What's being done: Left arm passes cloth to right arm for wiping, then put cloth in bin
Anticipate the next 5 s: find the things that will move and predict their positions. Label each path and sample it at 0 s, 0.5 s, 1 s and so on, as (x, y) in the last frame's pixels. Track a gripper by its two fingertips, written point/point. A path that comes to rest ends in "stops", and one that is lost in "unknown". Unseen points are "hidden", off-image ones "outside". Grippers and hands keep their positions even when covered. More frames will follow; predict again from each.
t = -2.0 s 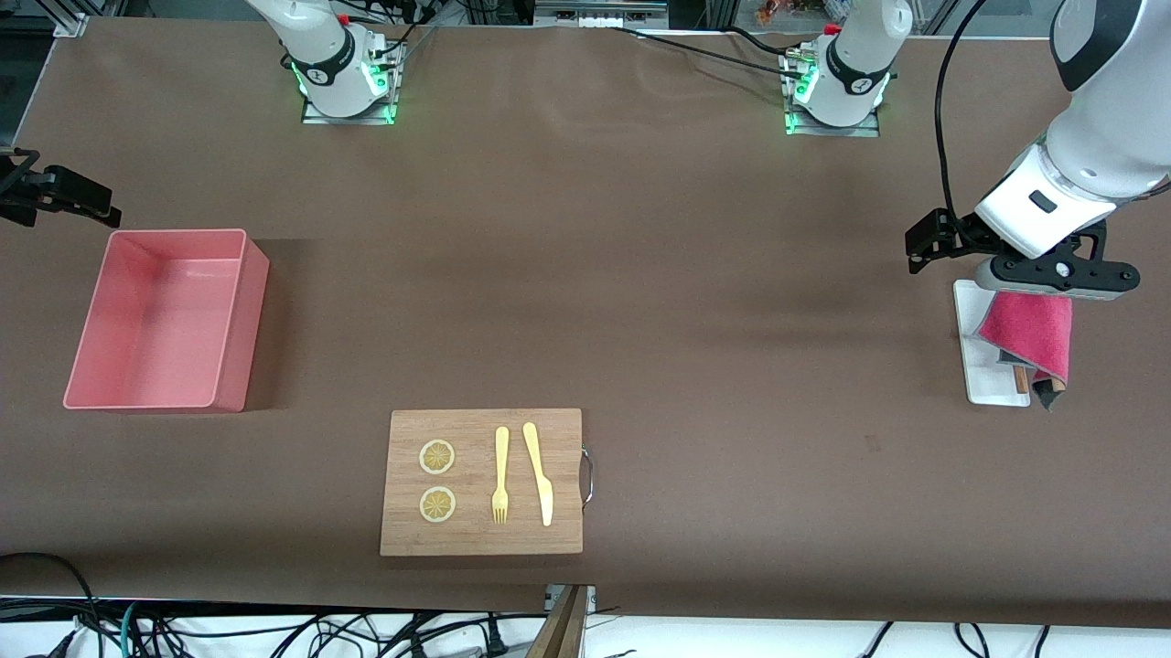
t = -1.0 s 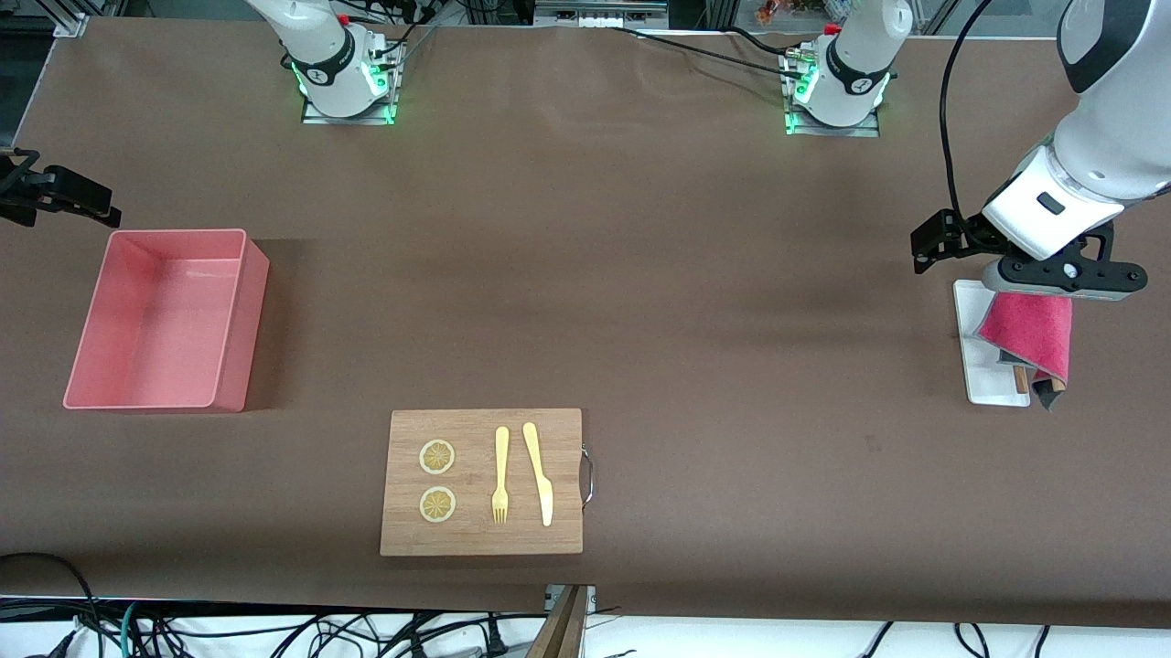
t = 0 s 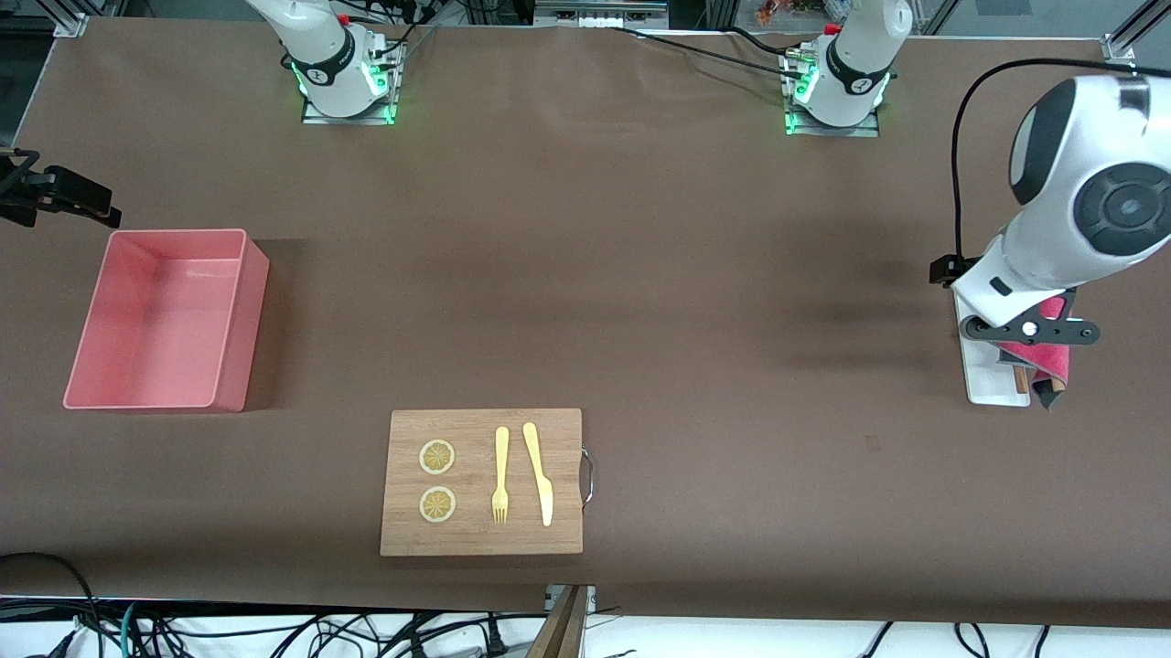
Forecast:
pink cloth: (1028, 336) (1028, 336) (1028, 336) (1028, 336) (1028, 336) (1028, 334) (1025, 334) (1012, 323) (884, 309) (796, 319) (724, 314)
robot's left gripper: (949, 280)/(1023, 282) (972, 266)/(1038, 264) (982, 253)/(1043, 244) (992, 264)/(1047, 252) (1001, 264)/(1025, 259) (1011, 263)/(1012, 263) (1026, 265)/(1027, 264) (1035, 261)/(1037, 261) (951, 267)/(952, 267) (809, 257)/(811, 257) (726, 246)/(728, 246)
robot's right gripper: (37, 219)/(115, 221) (39, 222)/(117, 224) (40, 224)/(117, 225) (40, 227)/(117, 228) (49, 235)/(125, 236) (93, 258)/(163, 256) (162, 270)/(225, 270) (262, 296)/(321, 305) (326, 309)/(378, 326) (395, 312)/(446, 329) (495, 323)/(538, 349)

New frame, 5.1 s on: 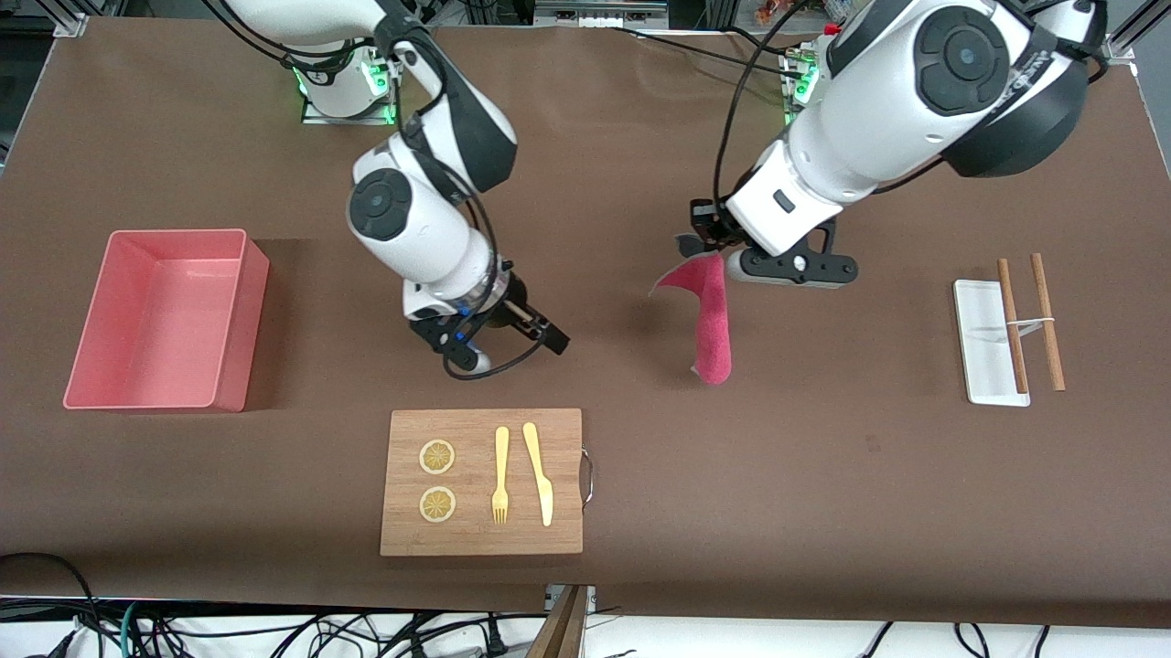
pink cloth: (706, 313) (643, 300) (671, 311) (661, 308) (661, 307) (661, 308) (631, 311) (584, 313) (537, 316) (468, 298) (413, 283)
robot's left gripper: (707, 244)/(708, 244) (659, 241)/(660, 241) (658, 241)/(660, 241) (658, 241)/(660, 241) (658, 241)/(660, 241) (658, 241)/(660, 241) (658, 241)/(660, 241) (658, 241)/(659, 241) (643, 240)/(671, 239) (626, 236)/(691, 234) (628, 237)/(693, 236)
robot's right gripper: (520, 320)/(561, 349) (579, 312)/(609, 348) (604, 287)/(636, 323) (611, 273)/(644, 307) (622, 282)/(632, 294) (609, 254)/(635, 283) (628, 264)/(630, 267) (597, 281)/(597, 282) (554, 279)/(555, 280) (464, 265)/(465, 265) (367, 246)/(368, 246)

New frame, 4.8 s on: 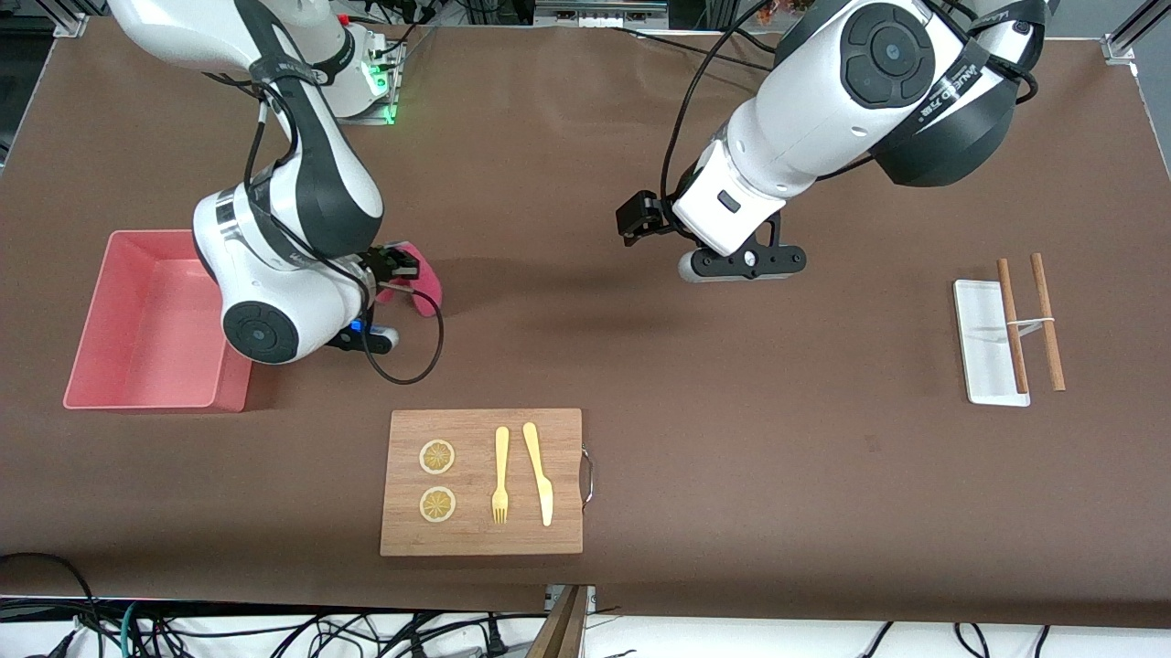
pink cloth: (413, 280) (413, 289) (445, 272) (370, 266) (350, 308) (373, 271) (244, 251) (131, 227) (130, 235) (141, 260) (153, 285)
robot's left gripper: (628, 237)/(693, 236) (641, 244)/(708, 241) (675, 233)/(744, 229) (679, 233)/(748, 230) (724, 235)/(796, 235) (796, 248)/(871, 255) (894, 270)/(969, 276) (918, 254)/(995, 263) stops
robot's right gripper: (394, 249)/(395, 250) (323, 262)/(324, 262) (427, 244)/(428, 244) (314, 235)/(316, 235) (322, 273)/(323, 273) (314, 240)/(316, 240) (174, 211)/(175, 210) (53, 185)/(54, 185) (41, 195)/(42, 195) (69, 238)/(70, 237) (93, 261)/(94, 260)

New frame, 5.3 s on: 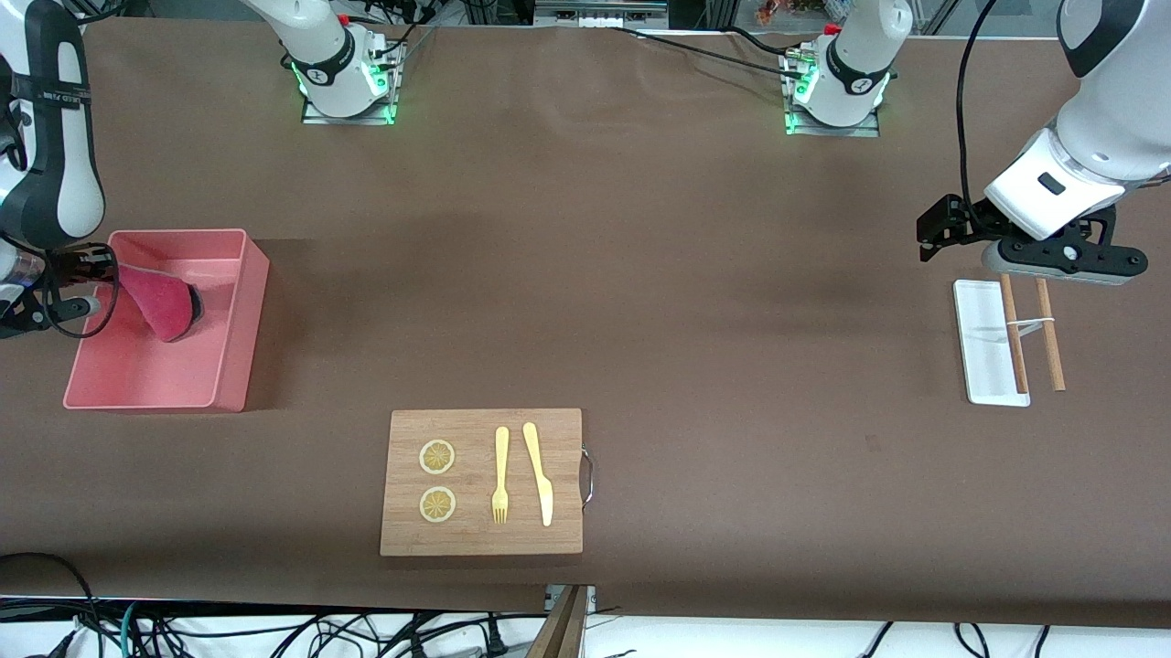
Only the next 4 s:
pink cloth: (161, 302) (174, 311) (187, 311) stops
robot's right gripper: (104, 276)/(105, 275) (128, 293)/(129, 293) (103, 306)/(141, 298) (67, 291)/(126, 277) (114, 269)/(173, 264) (131, 269)/(190, 262) (143, 270)/(202, 261) (45, 226)/(125, 214) (54, 202)/(131, 200)

